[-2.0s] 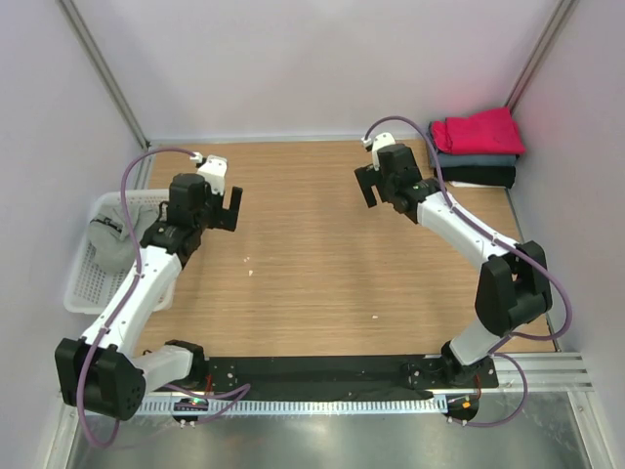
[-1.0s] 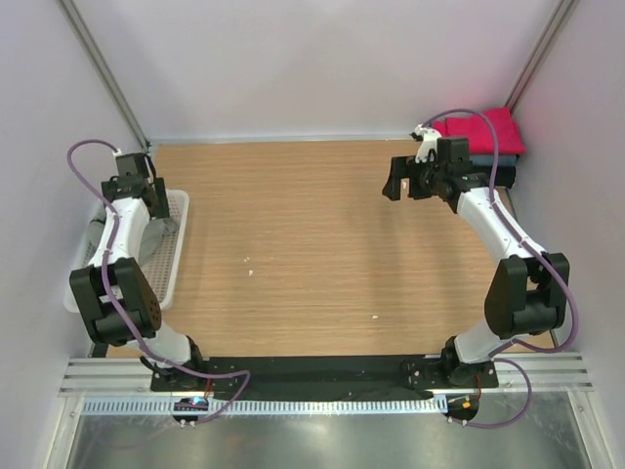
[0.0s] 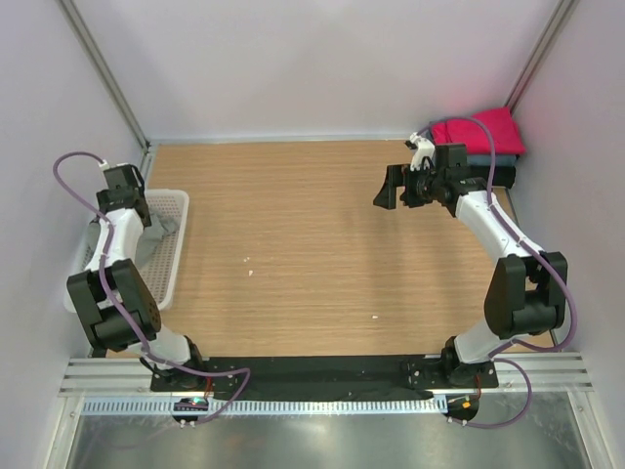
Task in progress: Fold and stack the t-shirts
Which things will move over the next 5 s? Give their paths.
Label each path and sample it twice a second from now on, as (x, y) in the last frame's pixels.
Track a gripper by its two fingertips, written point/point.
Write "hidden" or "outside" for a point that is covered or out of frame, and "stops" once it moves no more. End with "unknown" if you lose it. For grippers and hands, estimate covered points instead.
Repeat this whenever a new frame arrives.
grey t-shirt: (127, 237) (127, 237) (127, 196) (232, 219) (260, 244) (265, 260) (278, 273) (278, 273) (283, 262) (300, 251) (309, 248)
robot's left gripper: (113, 229)/(134, 224) (127, 239)/(127, 239) (117, 117)/(117, 117) (263, 131)/(263, 131) (337, 211)/(337, 211) (393, 236)/(394, 248) (240, 223)/(264, 248) (241, 266)/(261, 289) (269, 274)/(269, 274) (302, 210)/(315, 226) (257, 233)/(280, 253)
robot's right gripper: (375, 202)/(400, 198) (375, 202)/(400, 198) (388, 197)/(416, 190) (393, 193)/(423, 186) (395, 192)/(426, 186) (401, 191)/(432, 185) (378, 225)/(400, 200) (356, 272)/(366, 243) (360, 271)/(371, 241) (362, 272)/(376, 242) (346, 291)/(355, 266)

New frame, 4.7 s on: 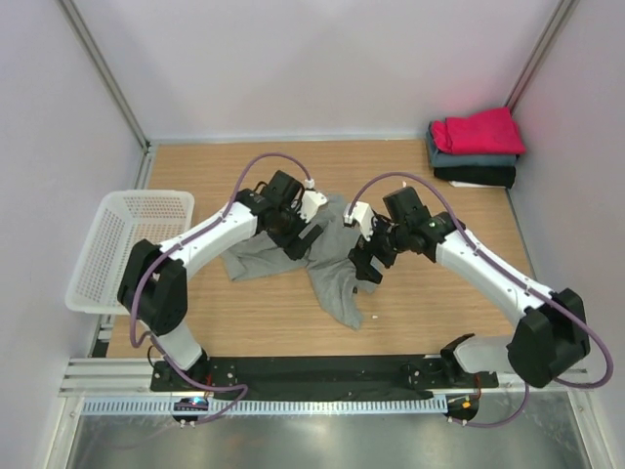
white perforated plastic basket: (129, 252) (129, 252) (129, 252) (127, 252) (129, 243) (131, 230) (134, 219) (130, 233) (123, 254) (119, 266) (119, 271)
robot's left gripper: (284, 234)/(303, 255) (233, 245)/(257, 264) (180, 241)/(210, 254) (156, 261)/(179, 267) (174, 264)/(175, 264) (177, 242)/(179, 242) (180, 228)/(182, 228) (175, 253)/(177, 253) (168, 267)/(170, 267) (160, 278)/(163, 278) (148, 285)/(169, 286)
robot's right gripper: (357, 277)/(368, 248) (344, 296)/(351, 271) stops

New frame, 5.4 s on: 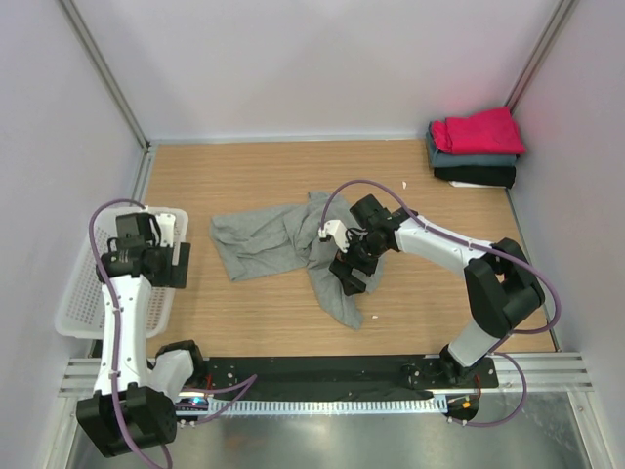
grey t-shirt: (309, 248) (309, 248) (309, 248) (307, 245) (306, 235) (311, 235) (314, 235) (328, 224) (343, 225) (342, 237) (342, 238)
robot's left gripper: (143, 278)/(180, 281) (175, 214)/(209, 219) (190, 218)/(222, 222) (193, 222)/(224, 226) (235, 248)/(257, 256) (235, 262)/(247, 266) (236, 261)/(236, 261) (214, 206)/(214, 206) (194, 149)/(194, 149) (201, 175)/(234, 185) (198, 185)/(231, 193)
robot's right gripper: (346, 293)/(355, 267) (347, 271)/(362, 245) (352, 284)/(366, 260) (356, 256)/(358, 254) (371, 215)/(373, 213) (386, 220)/(388, 218) (390, 215)/(392, 213) (425, 175)/(428, 173) (446, 136)/(449, 134) (409, 207)/(437, 192) (428, 285)/(437, 261)

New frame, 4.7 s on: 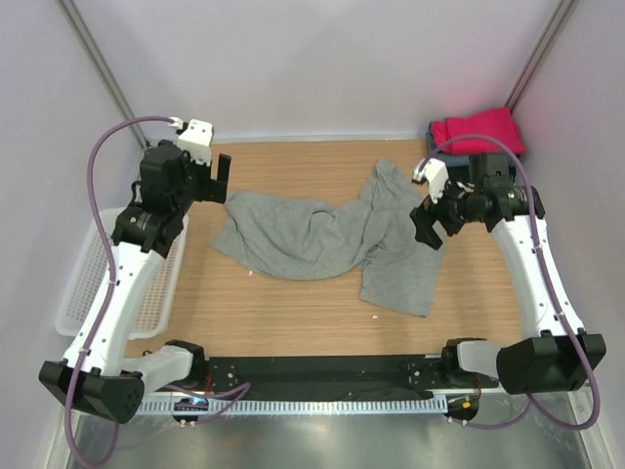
grey t-shirt: (342, 238) (342, 238) (342, 238) (342, 238) (342, 238) (342, 238) (342, 238) (338, 232) (335, 227) (337, 226) (336, 208)
robot's left gripper: (189, 168)/(225, 177) (198, 187)/(231, 196) (197, 192)/(230, 201) (197, 192)/(230, 201) (196, 192)/(229, 201) (196, 192)/(230, 201) (196, 193)/(230, 201) (207, 210)/(235, 219) (240, 247)/(258, 261) (255, 258)/(255, 258) (237, 182)/(237, 182)
robot's right gripper: (416, 238)/(436, 212) (436, 308)/(441, 283) (430, 316)/(435, 290) (429, 311)/(433, 287) (433, 318)/(433, 292) (426, 319)/(426, 292) (424, 308)/(424, 299) (434, 234)/(434, 234) (442, 212)/(442, 211) (441, 214)/(441, 214) (477, 112)/(477, 112)

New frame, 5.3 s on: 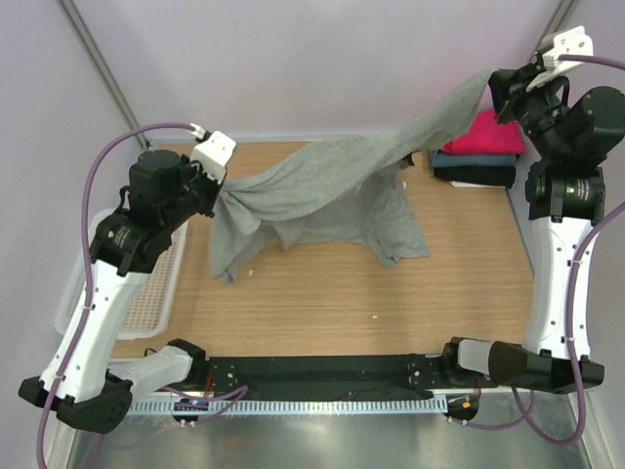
grey t-shirt: (332, 191) (337, 242) (350, 240) (352, 241) (352, 241) (352, 241) (363, 216) (369, 214) (369, 242) (351, 248) (334, 250)
robot's left gripper: (220, 180)/(222, 181) (225, 208)/(227, 209) (255, 274)/(265, 292) (292, 300)/(295, 312) (300, 302)/(303, 311) (300, 302)/(300, 302) (260, 196)/(260, 197) (204, 133)/(205, 133) (213, 161)/(213, 161) (233, 187)/(234, 187) (227, 174)/(241, 181)
robot's right gripper: (491, 71)/(491, 71) (462, 115)/(463, 115) (470, 110)/(470, 110) (457, 118)/(457, 118) (455, 121)/(456, 120) (453, 125)/(453, 125) (491, 88)/(491, 88) (601, 38)/(602, 38) (523, 63)/(523, 62) (444, 151)/(444, 151) (438, 147)/(439, 147)

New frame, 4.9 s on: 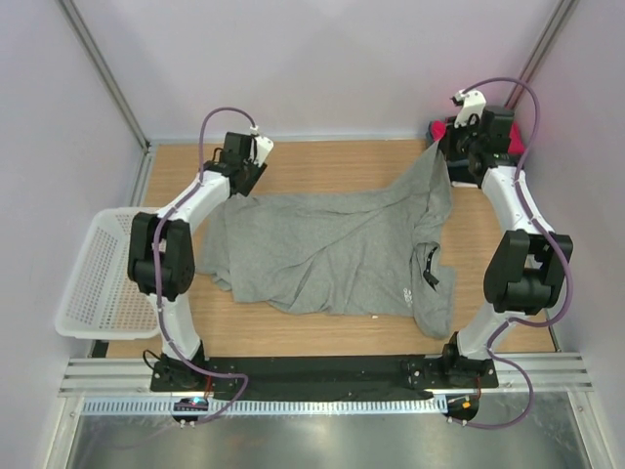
robot's left gripper: (231, 176)/(245, 186) (216, 191)/(226, 194) (225, 204)/(232, 205) (227, 208)/(234, 208) (226, 210)/(234, 210) (226, 215)/(233, 215) (227, 216)/(231, 216) (222, 214)/(227, 215) (223, 217)/(227, 217) stops
robot's right gripper: (440, 144)/(440, 144) (433, 157)/(434, 157) (431, 155)/(432, 155) (430, 159)/(430, 159) (429, 159)/(430, 159) (429, 161)/(429, 160) stops

